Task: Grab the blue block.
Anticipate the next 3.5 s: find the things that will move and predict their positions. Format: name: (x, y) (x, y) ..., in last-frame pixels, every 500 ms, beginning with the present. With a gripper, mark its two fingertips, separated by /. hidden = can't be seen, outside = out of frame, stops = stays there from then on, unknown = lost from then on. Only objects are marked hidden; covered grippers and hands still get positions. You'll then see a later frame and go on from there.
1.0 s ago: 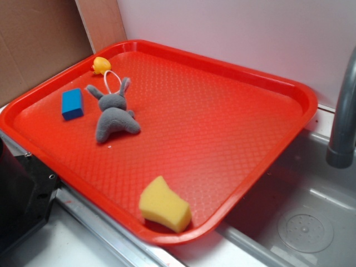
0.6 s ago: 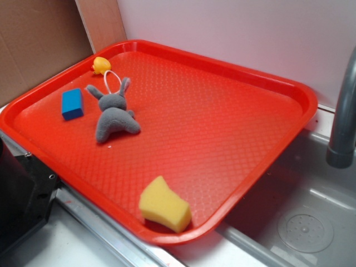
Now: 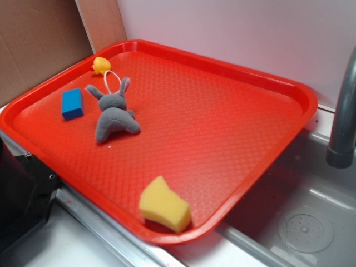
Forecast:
blue block: (72, 104) (72, 104) (72, 104) (72, 104) (73, 104) (74, 105) (76, 103) (67, 76)
robot's right gripper: outside (17, 21)/(62, 0) (36, 52)/(76, 34) (43, 84)/(80, 69) (59, 99)/(94, 85) (63, 108)/(97, 95) (67, 106)/(92, 96) (61, 65)/(88, 56)

